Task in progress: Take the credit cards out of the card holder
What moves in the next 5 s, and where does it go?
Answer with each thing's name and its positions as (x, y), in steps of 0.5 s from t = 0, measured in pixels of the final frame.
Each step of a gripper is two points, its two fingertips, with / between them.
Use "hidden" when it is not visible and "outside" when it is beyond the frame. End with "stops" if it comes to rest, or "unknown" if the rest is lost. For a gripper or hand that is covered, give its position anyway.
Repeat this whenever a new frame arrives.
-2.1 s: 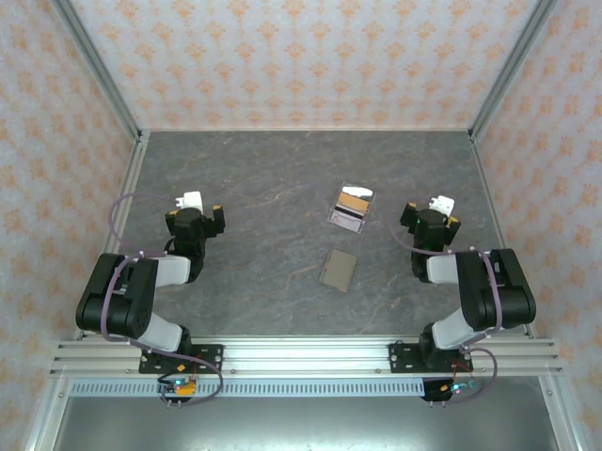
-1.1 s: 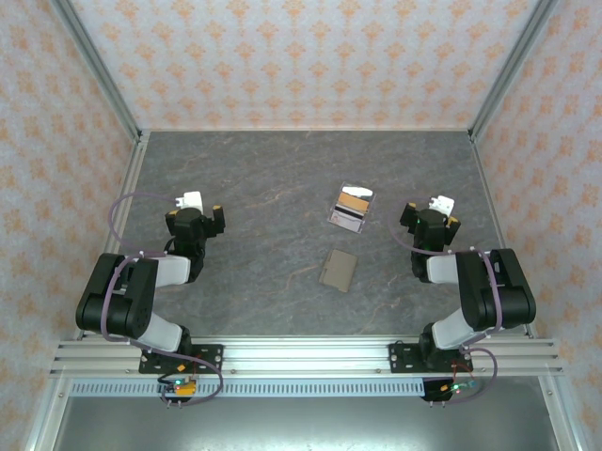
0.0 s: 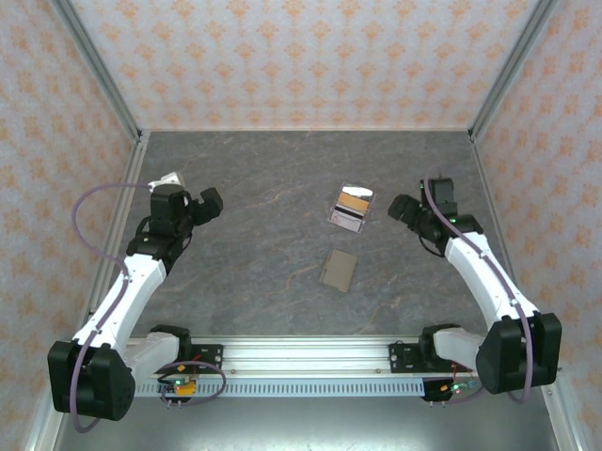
grey-beige card holder: (339, 270) (332, 266) (325, 263) (313, 257) (308, 255) (308, 255) (306, 252) (279, 243) (273, 242) (282, 247) (282, 248)
robot's left gripper: (180, 208)/(212, 194) (191, 216)/(221, 204) (202, 223)/(232, 211) (248, 248)/(271, 236) (274, 263)/(293, 253) (290, 262)/(303, 255) (297, 259)/(304, 254) (273, 242)/(277, 241) (258, 241)/(265, 242) (278, 244)/(298, 245) (224, 243)/(253, 231)
robot's right gripper: (398, 208)/(423, 222) (344, 251)/(363, 258) (319, 253)/(337, 258) (311, 244)/(328, 249) (319, 254)/(331, 258) (318, 254)/(328, 258) (314, 253)/(322, 257) (327, 237)/(345, 244) (351, 235)/(373, 246) (350, 236)/(369, 245) (290, 242)/(309, 245)

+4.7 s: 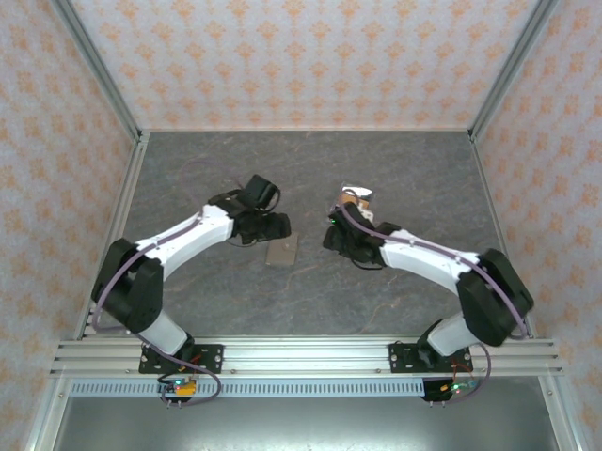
grey-beige card holder: (282, 248) (282, 248) (287, 251) (309, 264) (309, 263) (309, 262) (309, 262) (311, 262) (313, 261) (313, 261) (312, 254)
robot's left gripper: (260, 236)/(284, 231) (209, 245)/(239, 231) (205, 248)/(235, 232) (229, 254)/(258, 240) (251, 261)/(275, 251) (262, 261)/(282, 252) (285, 262)/(295, 257) (292, 263)/(299, 260) (293, 266)/(300, 263) (290, 265)/(300, 261) (264, 246)/(285, 237)
robot's right gripper: (332, 240)/(351, 247) (274, 245)/(291, 246) (283, 249)/(299, 247) (304, 259)/(321, 256) (308, 260)/(324, 259) (310, 259)/(320, 259) (314, 258)/(319, 258) (315, 257)/(320, 258) (321, 255)/(329, 257) (329, 255)/(333, 256) (324, 243)/(326, 244)

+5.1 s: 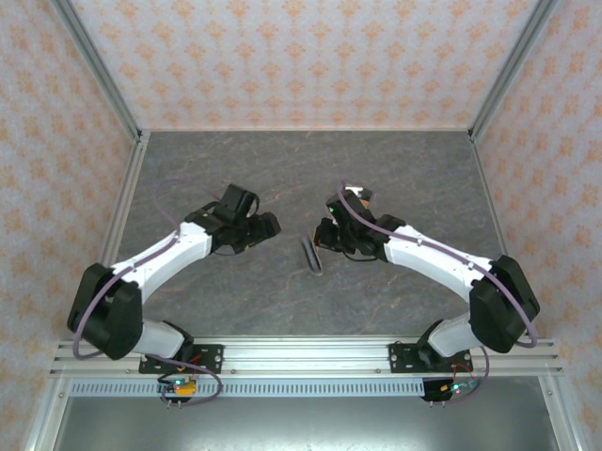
grey-beige card holder: (312, 252) (300, 257) (307, 258) (310, 259) stops
robot's left gripper: (253, 241)/(276, 230) (237, 245)/(260, 232) (277, 249)/(290, 244) (321, 249)/(326, 248) (322, 253)/(322, 253) (318, 249)/(319, 248) (287, 249)/(299, 246) (289, 257)/(300, 254) (292, 258)/(299, 256) (297, 257)/(307, 255) (312, 253)/(322, 250)
robot's right gripper: (318, 237)/(320, 238) (310, 236)/(312, 237) (339, 241)/(340, 242) (349, 247)/(355, 250) (338, 248)/(340, 249) (338, 260)/(338, 260) stops

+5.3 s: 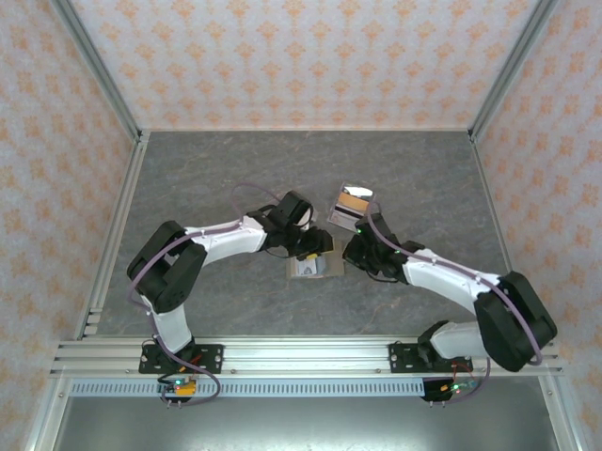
robot's left gripper: (320, 254)/(332, 250) (320, 254)/(332, 250) (287, 250)/(297, 247) (293, 257)/(298, 255) stops
robot's right gripper: (348, 252)/(350, 253) (351, 246)/(354, 248) (318, 247)/(325, 249) (314, 251)/(318, 253) (316, 254)/(320, 256) (316, 255)/(319, 257) (315, 251)/(319, 254) (312, 256)/(317, 258) (313, 257)/(315, 258) (317, 256)/(317, 256) (321, 256)/(321, 256)

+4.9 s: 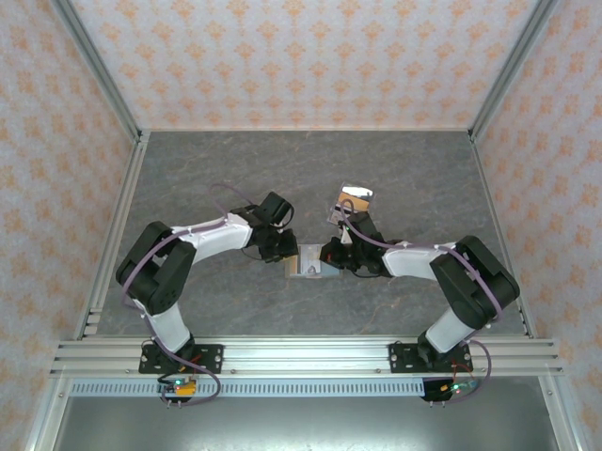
pale credit card: (311, 260) (311, 260) (311, 260) (324, 238) (347, 200) (352, 192) (347, 202) (348, 209) (348, 214) (348, 214) hidden
robot's left gripper: (291, 256)/(295, 255) (299, 259)/(301, 258) (298, 261)/(300, 261) (294, 260)/(302, 258) (269, 235)/(292, 229) (226, 223)/(259, 214) (220, 226)/(253, 219) (221, 229)/(254, 223) (223, 230)/(255, 223) (225, 236)/(257, 228) (236, 236)/(265, 224)
robot's right gripper: (321, 256)/(321, 256) (320, 257)/(321, 257) (314, 254)/(318, 256) (326, 251)/(327, 251) (351, 206)/(352, 206) (358, 183)/(358, 182) (349, 198)/(349, 198) (349, 203)/(350, 203) (347, 202)/(353, 196) (337, 199)/(355, 194) (307, 245)/(327, 248)

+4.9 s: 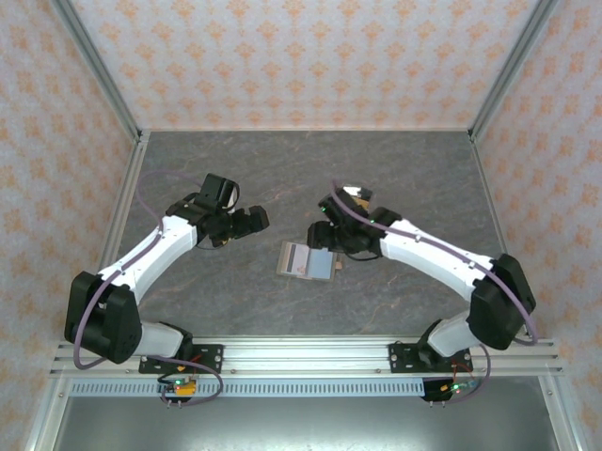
robot's left gripper: (233, 235)/(263, 224) (240, 244)/(268, 231) (257, 249)/(277, 240) (279, 259)/(290, 255) (287, 259)/(296, 255) (292, 257)/(292, 257) (285, 255)/(294, 252) (303, 256)/(316, 248) (289, 250)/(300, 243) (291, 255)/(299, 250) (294, 256)/(301, 252)
robot's right gripper: (314, 238)/(335, 241) (304, 255)/(319, 258) (307, 255)/(321, 257) (309, 256)/(320, 257) (310, 255)/(320, 257) (313, 254)/(323, 257) (318, 242)/(329, 246) (327, 238)/(337, 241) (317, 246)/(323, 247) (316, 253)/(322, 254) (314, 255)/(319, 255)

